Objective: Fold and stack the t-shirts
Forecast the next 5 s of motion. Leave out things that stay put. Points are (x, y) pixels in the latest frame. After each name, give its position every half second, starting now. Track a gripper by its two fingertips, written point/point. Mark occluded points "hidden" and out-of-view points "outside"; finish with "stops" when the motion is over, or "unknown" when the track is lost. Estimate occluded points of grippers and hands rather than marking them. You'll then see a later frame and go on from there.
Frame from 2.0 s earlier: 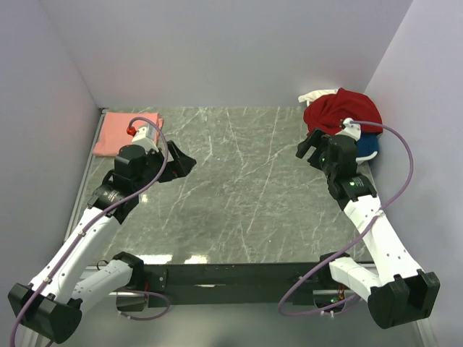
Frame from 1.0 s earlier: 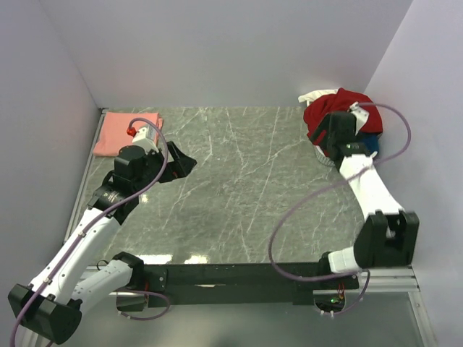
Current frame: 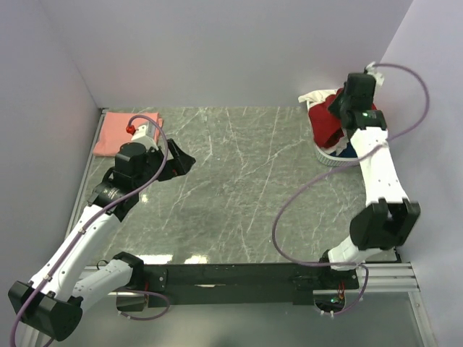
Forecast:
red t-shirt: (339, 118) (277, 142) (242, 165) (238, 173) (238, 173) (238, 173) (238, 173) (226, 166) (216, 140) (208, 134) (240, 173)
robot's left gripper: (172, 164)/(193, 159) (166, 158)/(188, 151) (164, 162)/(185, 154) (170, 190)/(185, 180) (172, 190)/(184, 181) (179, 196)/(189, 188) (185, 194)/(185, 194) (162, 158)/(162, 158) (135, 89)/(135, 89) (122, 102)/(122, 102) (142, 145)/(153, 135)
robot's right gripper: (334, 106)/(334, 106) (282, 60)/(282, 60) (282, 105)/(282, 105) (255, 154)/(268, 157) (206, 171)/(218, 170) (199, 179)/(211, 176) (214, 176)/(214, 176) (258, 126)/(258, 126) (311, 51)/(311, 51) (317, 74)/(317, 74) (299, 69)/(309, 75)

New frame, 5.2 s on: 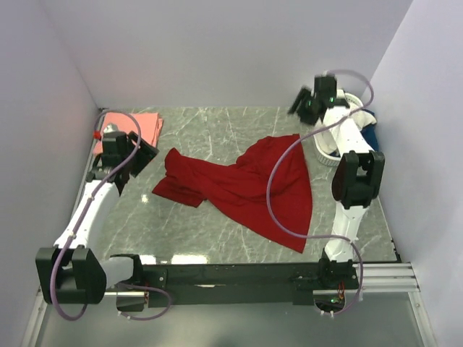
red t-shirt: (251, 186) (251, 186) (251, 186) (251, 186) (250, 186) (248, 185) (232, 178) (207, 169) (214, 170) (216, 127) (196, 86)
robot's left gripper: (145, 163)/(157, 150) (147, 193)/(156, 183) (152, 196)/(161, 187) (156, 188)/(156, 188) (147, 176)/(147, 176) (143, 173)/(143, 173) (137, 162)/(137, 162) (86, 105)/(86, 105) (80, 71)/(80, 71) (128, 22)/(128, 22) (77, 22)/(77, 22)
robot's right gripper: (288, 113)/(299, 120) (274, 170)/(287, 175) (280, 201)/(292, 208) (286, 216)/(300, 225) (292, 233)/(306, 242) (292, 243)/(303, 250) (289, 215)/(289, 215) (322, 135)/(322, 135) (335, 94)/(335, 94) (292, 53)/(292, 53) (305, 54)/(305, 54)

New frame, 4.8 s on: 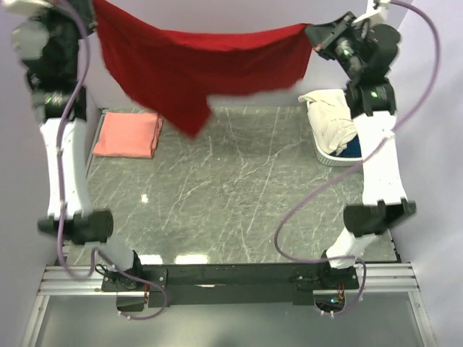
red t-shirt: (194, 64) (198, 120) (207, 155) (213, 158) (217, 160) (219, 156) (219, 153) (218, 150) stops
robot's left gripper: outside (123, 124)/(123, 124) (139, 196)/(139, 196) (130, 197)/(130, 197) (138, 191)/(138, 191) (152, 167)/(152, 167) (153, 145)/(153, 145) (153, 141)/(153, 141) (152, 134)/(155, 130) (143, 157)/(150, 146) (143, 191)/(149, 180)
robot's right gripper: (306, 27)/(306, 27) (285, 147)/(285, 147) (289, 204)/(289, 204) (306, 203)/(306, 203) (308, 201)/(308, 201) (300, 181)/(300, 181) (298, 174)/(298, 174) (301, 171)/(301, 171) (298, 160)/(302, 164) (298, 170)/(306, 179) (297, 186)/(303, 193)

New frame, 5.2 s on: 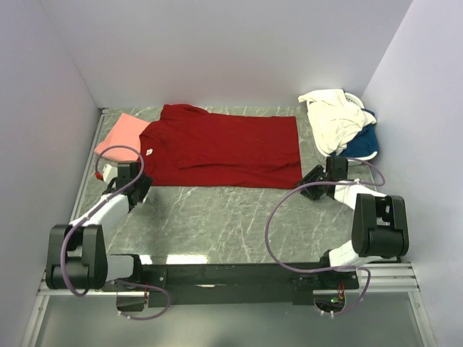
red t-shirt: (218, 149) (219, 148) (220, 151) (224, 159) (226, 167) (226, 173) stops
folded pink t-shirt: (132, 142) (132, 142) (132, 142) (132, 142) (132, 142) (132, 142) (132, 142) (132, 140) (129, 133) (125, 127) (124, 125)
robot's left gripper: (143, 191)/(149, 181) (139, 190)/(144, 182) (139, 173)/(139, 173) (135, 170)/(135, 170) (139, 199)/(139, 199) (137, 201)/(142, 191) (134, 147)/(140, 139) (138, 143)/(142, 138) (130, 135)/(132, 129) (130, 125)/(131, 115) (126, 119)/(131, 104)
robot's right gripper: (296, 185)/(301, 191) (297, 182)/(300, 186) (300, 179)/(300, 179) (309, 176)/(309, 176) (316, 198)/(317, 199) (299, 193)/(310, 202) (274, 182)/(286, 188) (270, 183)/(282, 188) (268, 186)/(279, 191) (265, 187)/(276, 191) (264, 184)/(275, 188)

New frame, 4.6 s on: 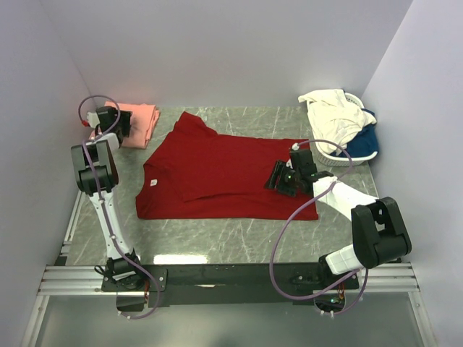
robot's left gripper: (130, 126)/(131, 113) (129, 117)/(135, 102) (166, 177)/(177, 166) (175, 193)/(187, 184) (181, 198)/(189, 191) (187, 186)/(188, 186) (185, 175)/(185, 175) (189, 170)/(190, 169) (181, 164)/(192, 154) (166, 187)/(177, 176) (154, 200)/(162, 191)
robot's right gripper: (264, 187)/(276, 191) (265, 182)/(276, 186) (267, 180)/(278, 184) (267, 180)/(278, 184) (267, 180)/(278, 184) (268, 180)/(280, 184) (274, 179)/(285, 184) (292, 178)/(303, 185) (305, 184)/(316, 192) (305, 189)/(315, 196) (313, 189)/(313, 189)

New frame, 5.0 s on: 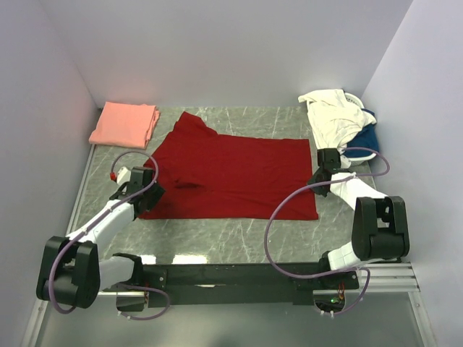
red t-shirt: (226, 173) (226, 173) (226, 173) (226, 173) (226, 180) (226, 184) stops
robot's left gripper: (154, 201)/(161, 191) (150, 208)/(156, 199) (146, 197)/(153, 187) (165, 194)/(165, 194) (156, 208)/(156, 208) (156, 197)/(156, 197) (167, 195)/(167, 195) (171, 191)/(171, 191) (173, 189)/(173, 189) (174, 177)/(176, 175) (173, 176)/(175, 173)
robot's right gripper: (313, 189)/(313, 189) (315, 184)/(316, 185) (301, 172)/(314, 182) (269, 188)/(283, 194) (271, 196)/(284, 203) (269, 198)/(283, 203) (210, 174)/(221, 173) (184, 186)/(195, 184) (191, 184)/(191, 184) (201, 185)/(201, 185) (208, 177)/(208, 177)

